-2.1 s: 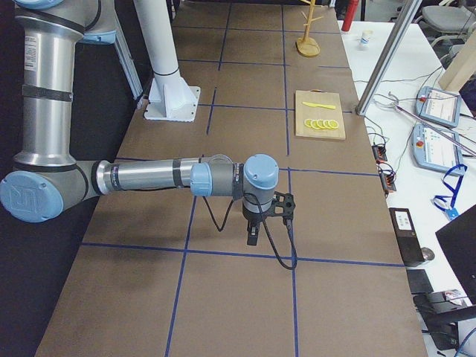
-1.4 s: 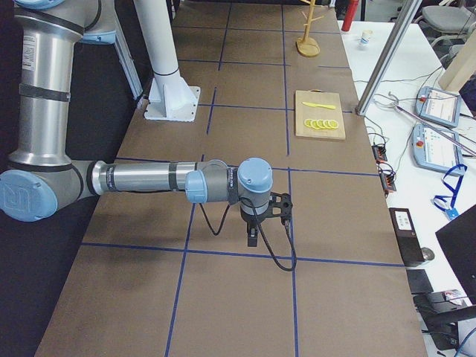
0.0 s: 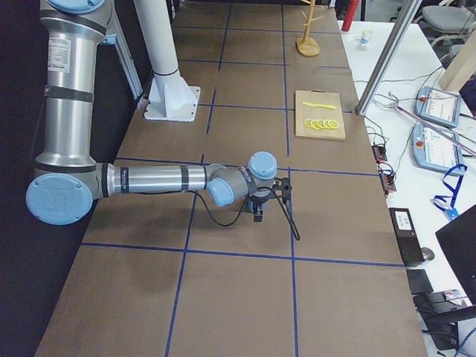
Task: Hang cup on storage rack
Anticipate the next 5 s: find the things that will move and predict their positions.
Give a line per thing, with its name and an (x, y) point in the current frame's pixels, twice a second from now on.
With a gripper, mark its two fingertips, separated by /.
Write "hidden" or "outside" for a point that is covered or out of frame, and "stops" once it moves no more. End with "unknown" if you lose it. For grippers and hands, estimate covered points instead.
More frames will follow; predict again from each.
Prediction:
blue cup with yellow interior: (256, 203) (261, 188) (266, 172) (270, 154) (268, 115) (264, 104) (260, 103) stops
robot's left gripper: outside outside outside outside outside outside outside outside outside (272, 12)/(263, 16) (271, 44)/(260, 47)
robot's right gripper: (257, 197)/(257, 218) (256, 198)/(256, 213) (259, 193)/(259, 194) (274, 146)/(274, 147) (268, 111)/(268, 112) (261, 105)/(260, 105) (258, 105)/(257, 105) (256, 103)/(256, 104) (258, 99)/(257, 104) (273, 88)/(269, 102) (288, 107)/(284, 124)

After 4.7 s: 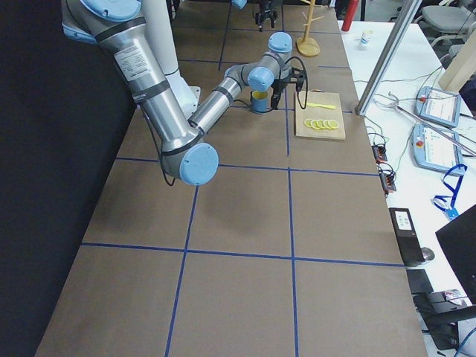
blue cup with yellow interior: (259, 103) (259, 103) (259, 103) (259, 103) (259, 103) (259, 103) (259, 103) (259, 102) (266, 94) (288, 67) (310, 40)
robot's left gripper: (272, 26)/(261, 30) (267, 57)/(254, 60) (255, 79)/(241, 83) (251, 87)/(238, 91) (258, 84)/(246, 90) (259, 87)/(247, 93) (257, 92)/(248, 97) (256, 96)/(250, 99) (255, 96)/(252, 98) (272, 81)/(271, 81) (299, 49)/(301, 47)
robot's right gripper: (280, 92)/(275, 108) (290, 121)/(288, 139) (290, 137)/(290, 155) (291, 140)/(290, 158) (291, 141)/(290, 159) stops

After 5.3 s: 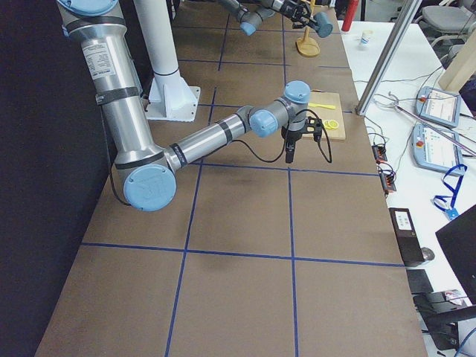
blue cup with yellow interior: (322, 25) (322, 18) (323, 12) (322, 9) (320, 10) stops
robot's left gripper: (313, 28)/(315, 25) (319, 11)/(322, 7) (319, 7)/(321, 4) (317, 7)/(318, 3) (314, 7)/(316, 4) (313, 8)/(315, 4) (310, 11)/outside (296, 16)/(302, 3) (289, 19)/(289, 16) (288, 14)/(285, 18) (282, 10)/(280, 15)
robot's right gripper: (290, 144)/(288, 162) (289, 144)/(288, 162) (288, 145)/(287, 162) (288, 146)/(288, 164) (288, 146)/(288, 163) (288, 145)/(287, 163) (288, 145)/(287, 162) (288, 144)/(287, 162) (290, 156)/(291, 174) (284, 183)/(287, 204) (278, 199)/(279, 221)

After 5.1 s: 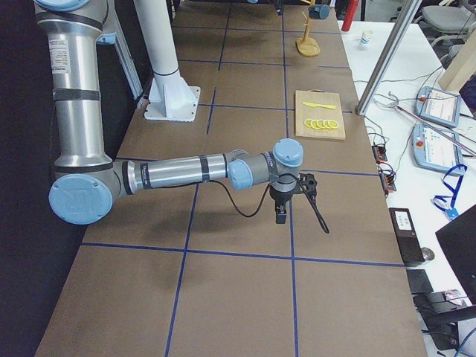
robot's left gripper: (281, 9)/(279, 14) (281, 3)/(279, 8) outside outside outside stops
robot's right gripper: (277, 200)/(279, 222) (274, 210)/(274, 233) (269, 217)/(269, 241) (270, 218)/(270, 242) (270, 218)/(270, 242) (269, 219)/(271, 243) (273, 216)/(274, 240) (272, 213)/(274, 238) (271, 214)/(273, 239) (273, 220)/(274, 245) (269, 222)/(269, 248)

